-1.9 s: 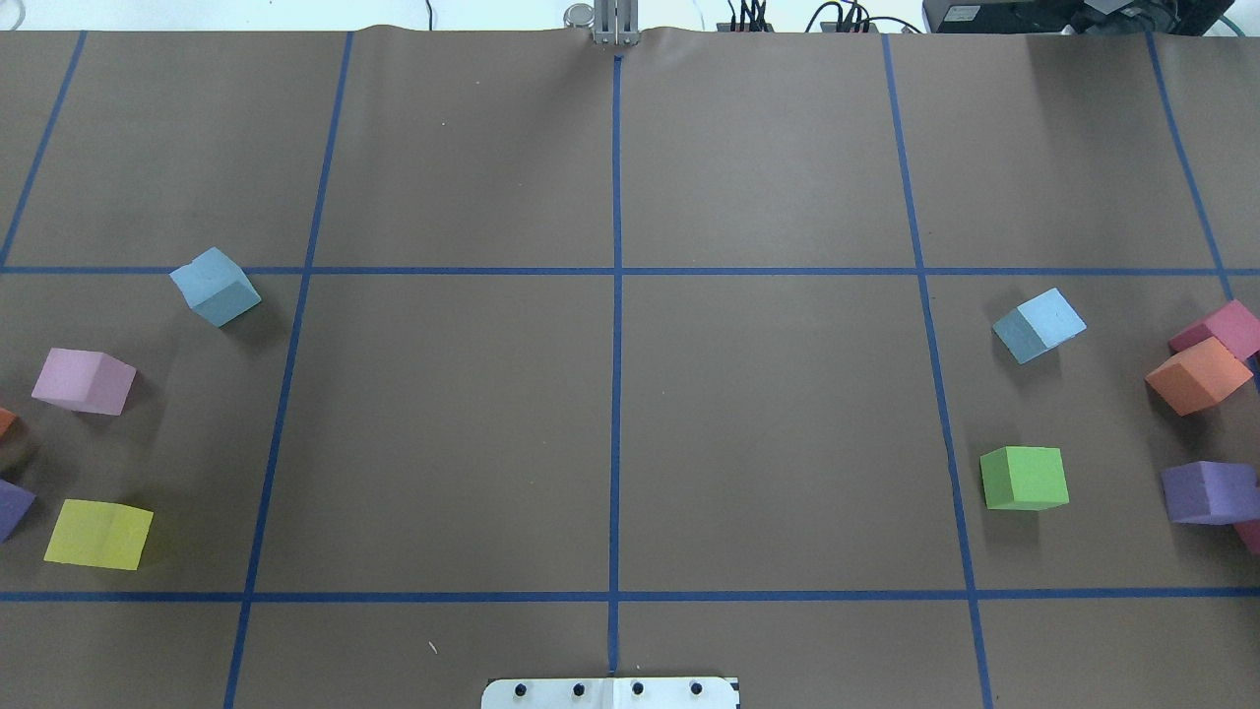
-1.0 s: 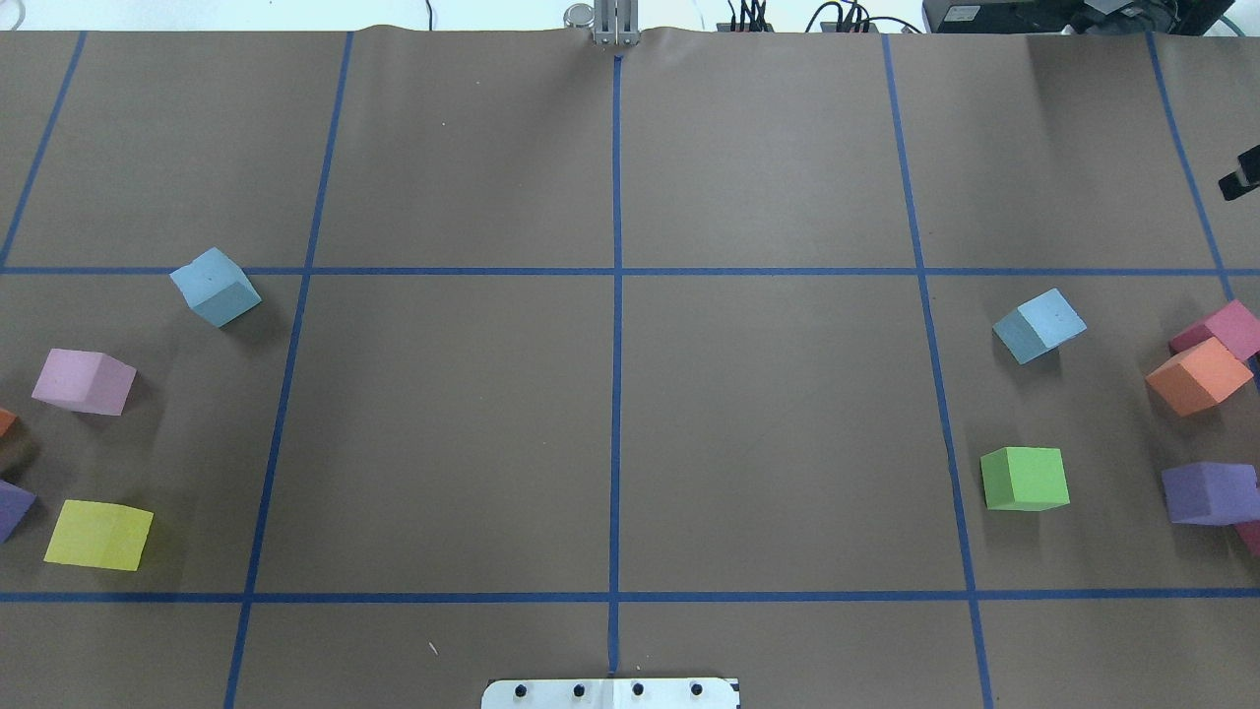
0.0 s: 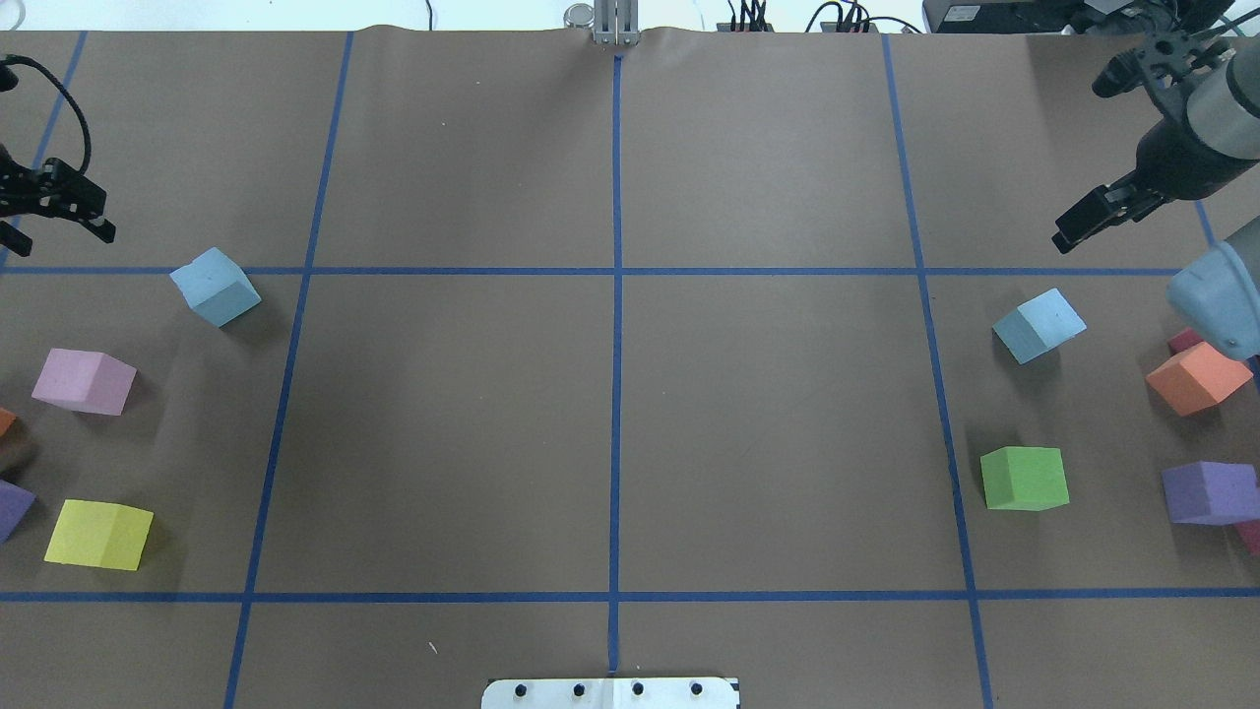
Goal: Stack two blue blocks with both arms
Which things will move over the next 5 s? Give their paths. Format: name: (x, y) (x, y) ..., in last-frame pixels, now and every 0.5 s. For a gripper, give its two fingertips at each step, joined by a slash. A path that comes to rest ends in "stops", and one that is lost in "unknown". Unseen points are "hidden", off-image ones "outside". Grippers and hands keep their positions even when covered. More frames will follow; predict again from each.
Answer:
light blue block: (1039, 325) (1039, 325) (1039, 325) (1039, 325) (1038, 325) (1037, 325) (1034, 327) (1011, 308) (971, 270) (887, 238) (802, 251)
robot's left gripper: (30, 249)/(107, 237) (87, 246)/(160, 228) (100, 247)/(173, 222) (128, 261)/(200, 233) (132, 263)/(204, 234) (141, 263)/(213, 234) (154, 267)/(225, 240) (158, 271)/(228, 244) (162, 277)/(234, 253) (168, 285)/(237, 260) (186, 296)/(249, 270)
robot's right gripper: (1061, 245)/(1128, 216) (1030, 270)/(1090, 238) (1026, 293)/(1080, 261) (1031, 311)/(1083, 279) (1023, 328)/(1075, 298) (1026, 347)/(1077, 315) (1017, 352)/(1063, 323) (1000, 336)/(1034, 313) (959, 285)/(993, 265) (861, 244)/(902, 231) (755, 262)/(801, 255)

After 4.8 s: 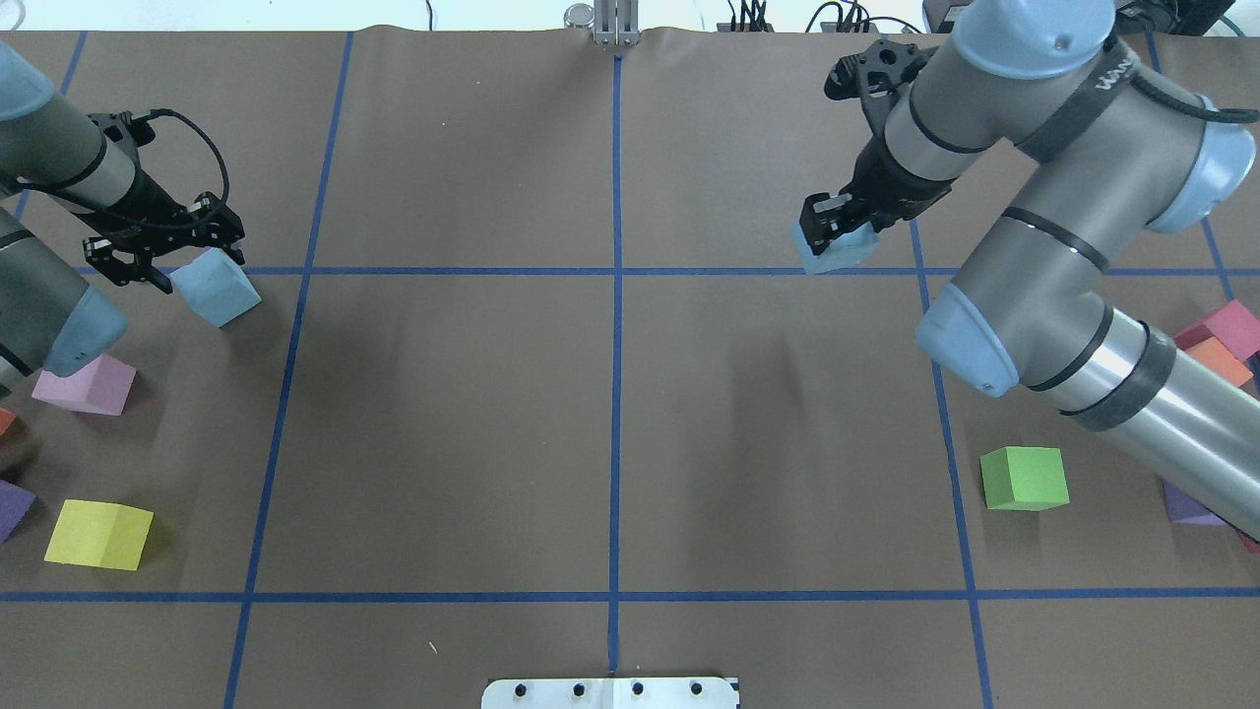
light blue block: (217, 288) (223, 288) (231, 284) (260, 246) (287, 210) (302, 198) (313, 193) (317, 194) (361, 197) (462, 216) (555, 254)
light blue block: (835, 238) (764, 267) (695, 296) (656, 319) (625, 340) (624, 351) (620, 364) (618, 377) stops
robot's left gripper: (177, 290)/(242, 264) (194, 301)/(252, 274) (220, 289)/(262, 269) (248, 247)/(291, 229) (275, 216)/(321, 200) (291, 207)/(337, 191) (297, 203)/(343, 188) (298, 202)/(344, 186) (333, 202)/(379, 189) (443, 213)/(491, 204) (533, 254)/(581, 248)
robot's right gripper: (797, 249)/(841, 239) (705, 286)/(752, 280) (660, 300)/(707, 298) (608, 331)/(653, 328) (602, 349)/(646, 344) (604, 352)/(648, 348) (598, 370)/(645, 367) (583, 385)/(653, 379) (598, 319)/(677, 318) (756, 193)/(833, 183) (851, 150)/(925, 135)

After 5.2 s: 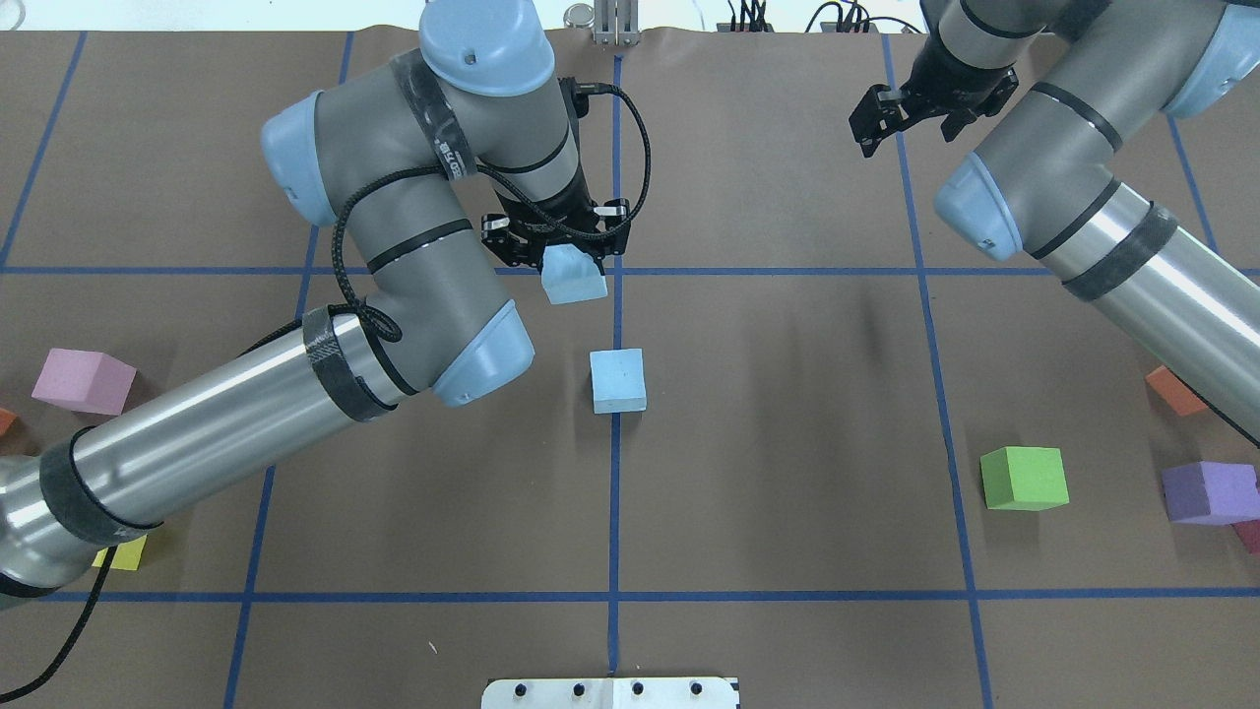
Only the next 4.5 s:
light blue block: (573, 272) (587, 301) (596, 321) (605, 341) (613, 361) stops
robot's left gripper: (548, 270)/(595, 266) (570, 313)/(617, 309) (581, 345)/(628, 342) (587, 366)/(634, 361) (589, 368)/(644, 364) (578, 358)/(656, 351) (504, 301)/(590, 296) (208, 194)/(290, 205) outside outside
robot's right gripper: (865, 150)/(939, 135) (874, 152)/(948, 137) (874, 152)/(947, 137) (873, 152)/(947, 136) (873, 151)/(946, 136) (872, 147)/(946, 131) (927, 114)/(1004, 100) (1190, 97)/outside outside outside

